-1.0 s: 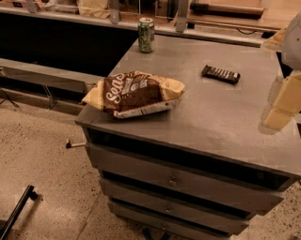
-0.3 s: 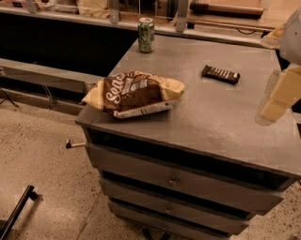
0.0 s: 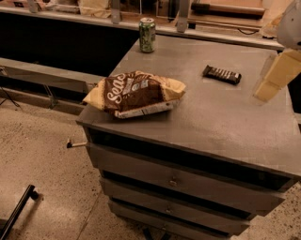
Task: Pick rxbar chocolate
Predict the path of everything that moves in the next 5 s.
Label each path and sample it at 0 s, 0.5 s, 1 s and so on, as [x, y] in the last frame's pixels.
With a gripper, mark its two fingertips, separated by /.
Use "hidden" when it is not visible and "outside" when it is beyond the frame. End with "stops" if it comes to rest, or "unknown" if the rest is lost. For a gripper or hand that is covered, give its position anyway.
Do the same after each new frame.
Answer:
robot gripper with yellow fingers: [258, 102]/[261, 32] [246, 80]/[256, 21] [237, 73]/[251, 21] [232, 69]/[246, 23] [223, 68]/[239, 30] [218, 70]/[236, 35] [221, 73]/[238, 38] [224, 76]/[240, 40] [223, 83]/[242, 47] [221, 87]/[240, 56] [218, 90]/[237, 64]

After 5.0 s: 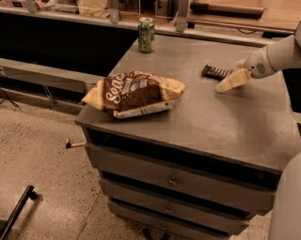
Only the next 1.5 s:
robot gripper with yellow fingers: [218, 90]/[237, 64] [217, 88]/[229, 67] [217, 85]/[226, 70] [218, 83]/[224, 72]

